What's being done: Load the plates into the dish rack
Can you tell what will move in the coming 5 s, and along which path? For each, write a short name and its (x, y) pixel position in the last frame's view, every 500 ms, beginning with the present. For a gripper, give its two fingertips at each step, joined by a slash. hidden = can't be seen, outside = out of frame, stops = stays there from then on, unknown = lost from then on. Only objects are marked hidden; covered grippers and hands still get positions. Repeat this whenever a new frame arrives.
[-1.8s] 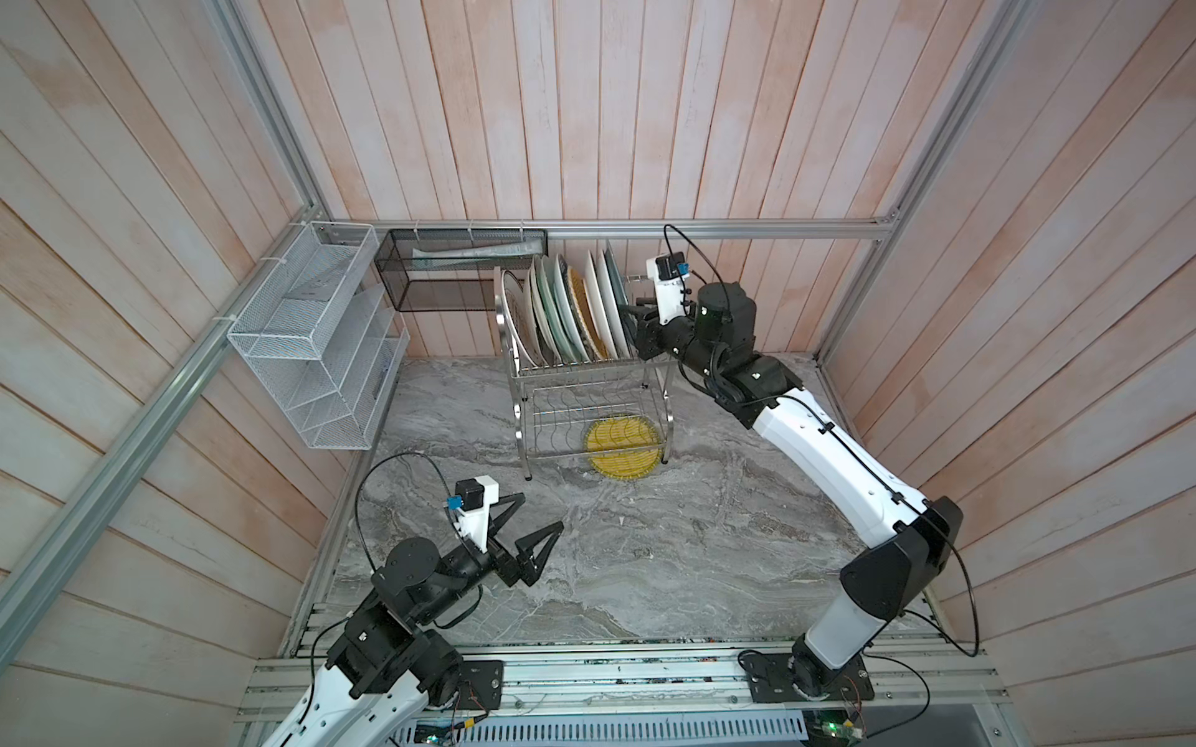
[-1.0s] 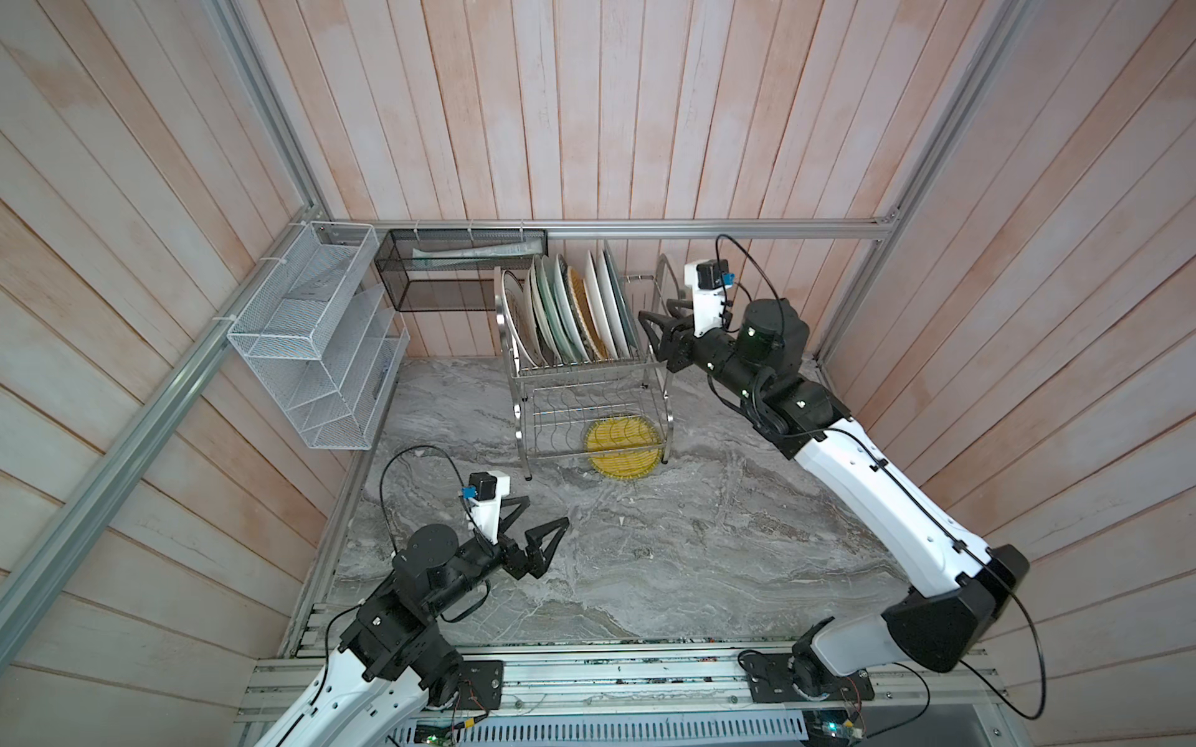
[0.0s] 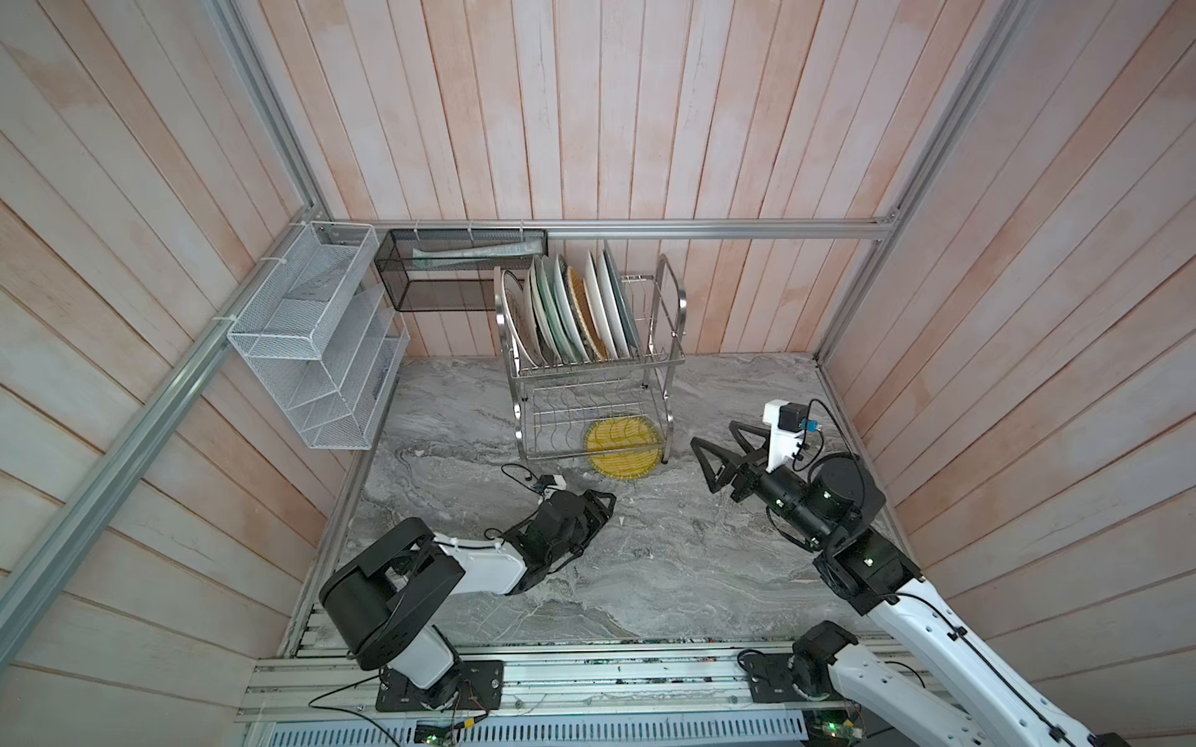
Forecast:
yellow woven plate: (622, 446) (622, 446) (622, 446) (622, 446) (618, 449) (604, 478) (591, 495) (572, 480) (572, 459) (575, 454) (582, 454)
robot's left gripper: (598, 517)/(614, 497) (606, 497)/(612, 482) (606, 483)/(608, 469) (611, 473)/(611, 462) (610, 465)/(610, 463) (589, 504)/(589, 502) (570, 521)/(571, 519) (550, 505)/(551, 502) (550, 477)/(552, 475) (557, 471)/(559, 468) (560, 471)/(561, 468)
robot's right gripper: (694, 440)/(730, 425) (701, 454)/(735, 437) (698, 470)/(729, 453) (701, 474)/(731, 456) (704, 476)/(734, 458) (693, 477)/(726, 461) (669, 478)/(704, 455) (624, 510)/(652, 463) (603, 521)/(623, 467) (588, 506)/(597, 473) (586, 487)/(587, 483)

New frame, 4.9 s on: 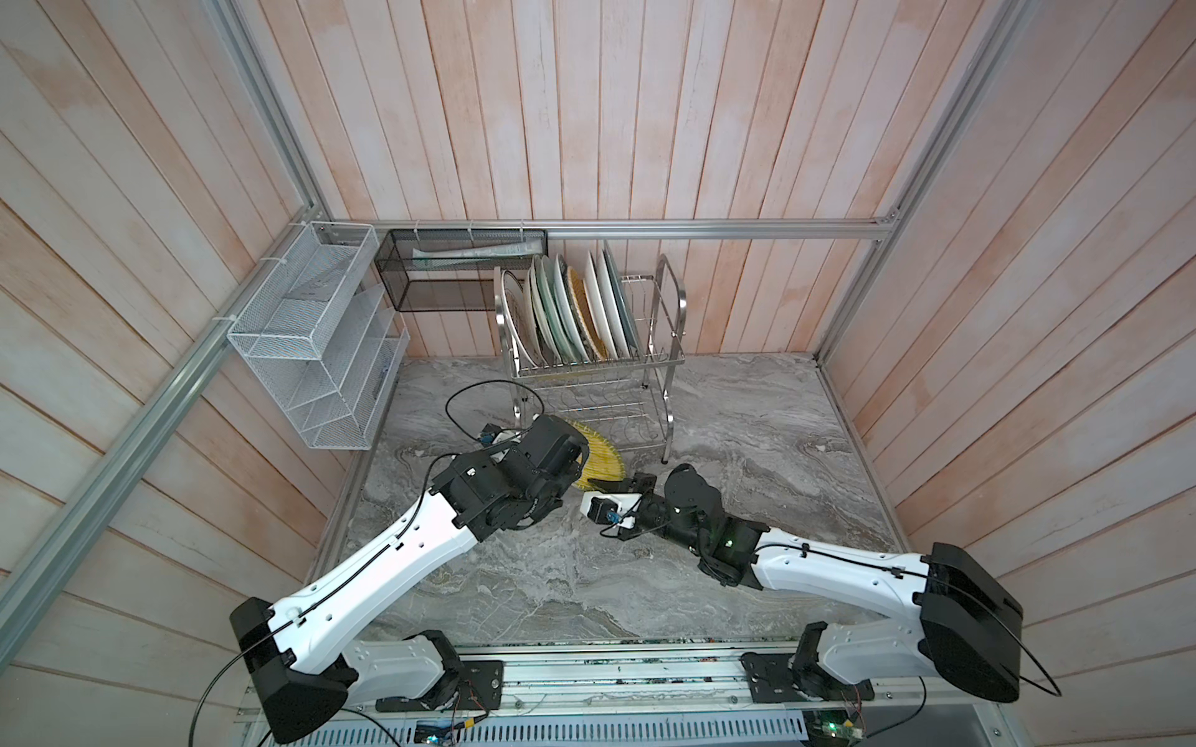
yellow woven plate: (579, 456) (593, 449) (612, 411) (636, 338) (657, 282) (654, 273) (648, 285) (647, 296) (645, 304) (642, 308) (638, 311)
robot's left gripper: (559, 472)/(561, 469) (551, 474)/(567, 452) (516, 437)/(553, 412) (512, 444)/(554, 454) (509, 477)/(551, 503) (506, 489)/(549, 513) (505, 489)/(548, 513) (512, 492)/(553, 520) stops
robot's right gripper: (587, 491)/(590, 480) (589, 486)/(591, 481) (623, 469)/(626, 464) (662, 336)/(667, 332) (673, 264)/(677, 262) (651, 281)/(654, 279) (646, 291)/(650, 290) (645, 297)/(649, 296) (644, 300)/(649, 298) (631, 307)/(646, 303) (631, 295)/(652, 288)

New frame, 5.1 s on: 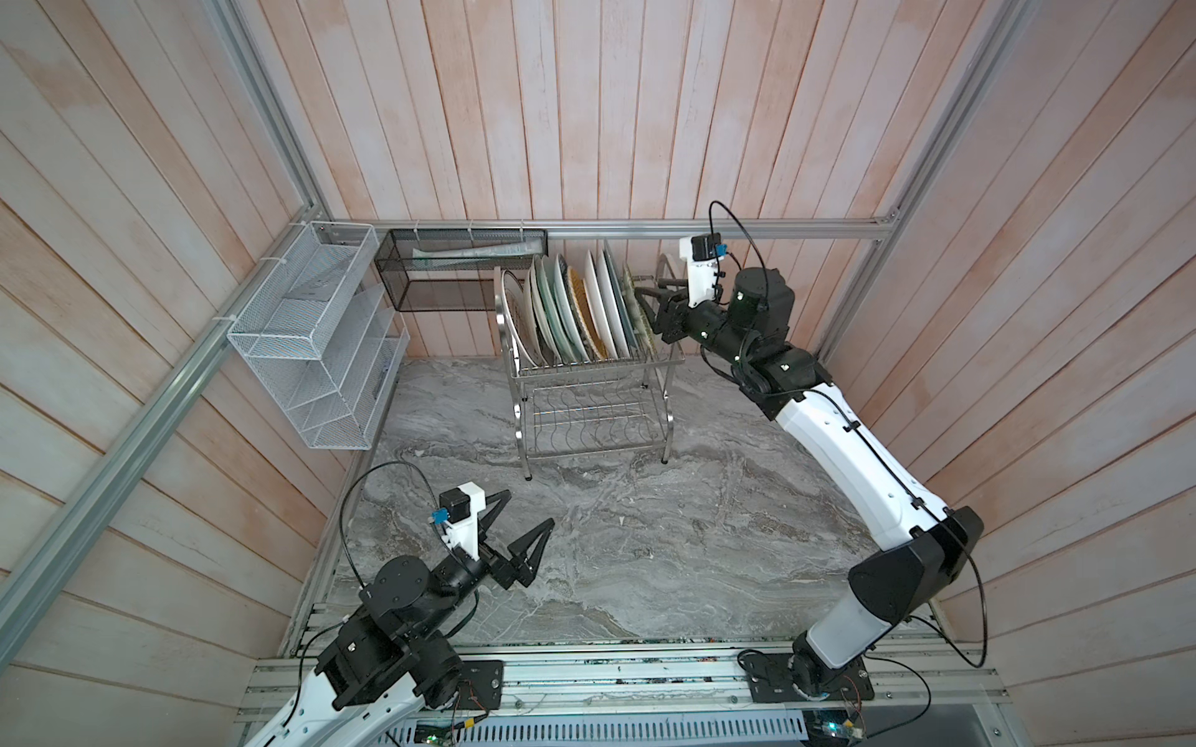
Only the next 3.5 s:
robot's left gripper: (512, 494)/(553, 522) (514, 492)/(553, 521) (497, 478)/(542, 481) (408, 483)/(456, 460) (411, 491)/(459, 475) (420, 471)/(467, 461) (425, 455)/(472, 446) (427, 456)/(472, 448)
robot's right gripper: (635, 291)/(657, 283) (713, 332)/(749, 315) (717, 429)/(764, 416) (747, 444)/(793, 448) (758, 448)/(805, 455) (765, 455)/(813, 461) (766, 456)/(813, 462) (763, 448)/(809, 453)

